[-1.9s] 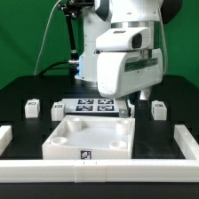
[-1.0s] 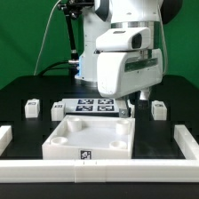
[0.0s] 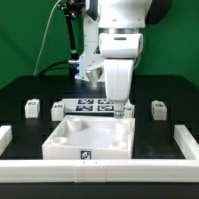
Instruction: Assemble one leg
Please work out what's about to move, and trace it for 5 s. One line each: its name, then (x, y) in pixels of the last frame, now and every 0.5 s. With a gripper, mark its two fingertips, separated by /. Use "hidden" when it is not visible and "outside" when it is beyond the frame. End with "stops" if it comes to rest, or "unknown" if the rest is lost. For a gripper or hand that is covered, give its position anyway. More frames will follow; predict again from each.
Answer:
white square tabletop: (92, 139) (92, 139) (92, 139) (92, 139) (91, 139) (91, 139) (102, 143) (131, 145) (140, 144) stops
gripper: (119, 116)/(120, 106) (118, 119)/(119, 109) (106, 127)/(109, 115) (104, 131)/(107, 121) (105, 127)/(106, 125) (105, 127)/(106, 125) (109, 128)/(109, 127) (134, 131)/(134, 130) (143, 130)/(143, 129) (143, 132)/(142, 127) (143, 137)/(142, 123)

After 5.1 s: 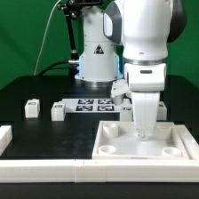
gripper: (143, 137)/(142, 123) (142, 129)/(143, 116) (140, 107)/(144, 97) (135, 107)/(150, 99) (142, 104)/(168, 101) (148, 102)/(175, 100) (146, 101)/(172, 99) (147, 103)/(172, 100) (146, 107)/(170, 105) (145, 110)/(169, 109) (152, 110)/(163, 109)

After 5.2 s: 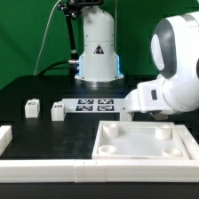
white table leg with tags: (158, 110) (158, 110) (157, 91) (161, 95) (163, 89) (164, 92) (164, 95) (167, 99) (177, 106) (178, 111) (178, 122)
gripper: (152, 110)/(163, 109) (152, 109)/(162, 108) (150, 90)/(162, 89) (154, 95)/(165, 94) (154, 89)/(167, 88) (156, 92)/(169, 90) (155, 92)/(168, 90) (158, 98)/(171, 96) (168, 106)/(181, 103) (166, 109)/(179, 107) (169, 120)/(183, 117)

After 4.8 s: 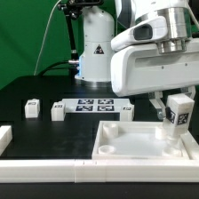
white table leg with tags: (178, 118) (178, 127) (178, 131) (174, 132) (170, 132) (170, 132) (170, 132) (174, 132) (176, 132) (177, 132) (178, 132)
gripper: (168, 116)/(182, 114) (168, 125)/(182, 123) (168, 131)/(182, 128) (168, 130)/(181, 128) (159, 132)/(190, 126) (158, 130)/(190, 124) (159, 124)/(190, 118) (162, 124)/(192, 115) (164, 124)/(195, 114) (173, 123)/(187, 119) (172, 123)/(188, 120)

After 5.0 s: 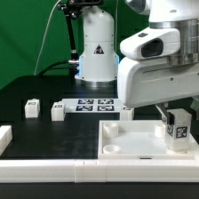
gripper: (172, 123)/(188, 120) (169, 122)/(187, 123) (171, 121)/(185, 124) (176, 120)/(187, 125) (170, 118)/outside (163, 127)/outside (161, 129)/(197, 123) (169, 128)/(187, 125) (169, 127)/(186, 125) (169, 125)/(186, 128) (173, 124)/(184, 129)

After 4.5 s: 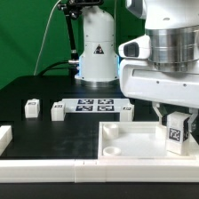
gripper: (169, 125)/(186, 128) (173, 124)/(184, 129) (164, 118)/(197, 128) (158, 122)/(197, 124) (158, 124)/(196, 121) (166, 124)/(189, 122) (170, 122)/(187, 124) (172, 121)/(186, 126) (173, 121)/(186, 127) (163, 121)/outside (165, 126)/outside

